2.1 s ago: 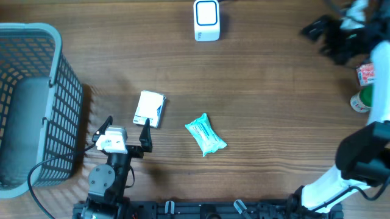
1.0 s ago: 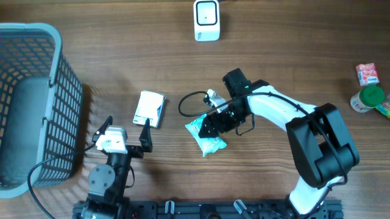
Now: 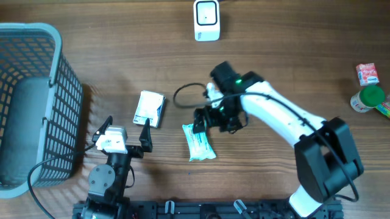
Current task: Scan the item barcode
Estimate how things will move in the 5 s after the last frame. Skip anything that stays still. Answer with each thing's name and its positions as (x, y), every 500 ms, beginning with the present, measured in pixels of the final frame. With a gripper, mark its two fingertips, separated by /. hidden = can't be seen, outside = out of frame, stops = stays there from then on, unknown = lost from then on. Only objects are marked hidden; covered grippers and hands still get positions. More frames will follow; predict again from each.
teal wipes packet: (199, 142) (202, 137) (214, 120) (214, 120) (214, 121) (207, 106) (196, 76) (194, 52) (195, 31) (196, 10) hidden
robot's right gripper: (194, 133)/(219, 130) (193, 142)/(207, 139) (226, 95)/(240, 97) (207, 112)/(235, 110) (200, 119)/(220, 116) (201, 105)/(204, 105) (189, 64)/(190, 66) (188, 62)/(190, 65) (203, 1)/outside outside (207, 11)/(210, 9)

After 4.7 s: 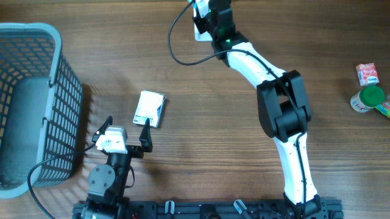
teal wipes packet: (196, 2) hidden (349, 63) stops
white and blue packet: (150, 109) (150, 109) (150, 109) (150, 109) (150, 109) (150, 109) (170, 106) (197, 98) stops
robot's right gripper: (198, 4)/(201, 2) outside (342, 53)/(365, 59) (227, 49)/(246, 57) (150, 78)/(151, 78) (120, 107)/(121, 106) (150, 114)/(151, 113) (186, 79)/(213, 73) (190, 76)/(217, 83) (192, 81)/(217, 90) (193, 85)/(218, 91)

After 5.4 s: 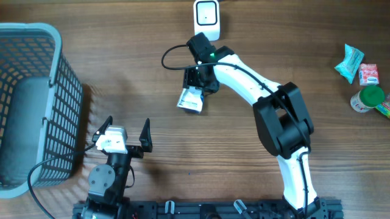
white and blue packet: (192, 98) (199, 62) (206, 26) hidden (213, 10) (294, 16) (323, 50) (327, 66) stops
robot's right gripper: (186, 85)/(203, 87) (170, 78)/(178, 77) (197, 46)/(212, 35) outside (196, 10)/(200, 0) outside (323, 54)/(351, 52) (344, 24)/outside (350, 69)/outside (315, 98)/(356, 97) (283, 109)/(319, 102)

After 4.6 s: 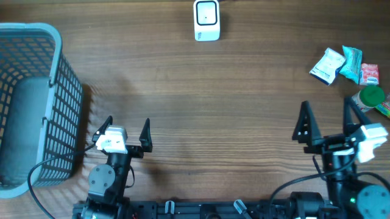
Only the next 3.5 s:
robot's left gripper: (113, 117)/(146, 119) (113, 117)/(146, 119) (113, 117)/(146, 119) (99, 118)/(132, 116) stops
robot's right gripper: (305, 100)/(345, 95) (278, 111)/(312, 104) (272, 115)/(304, 109) stops

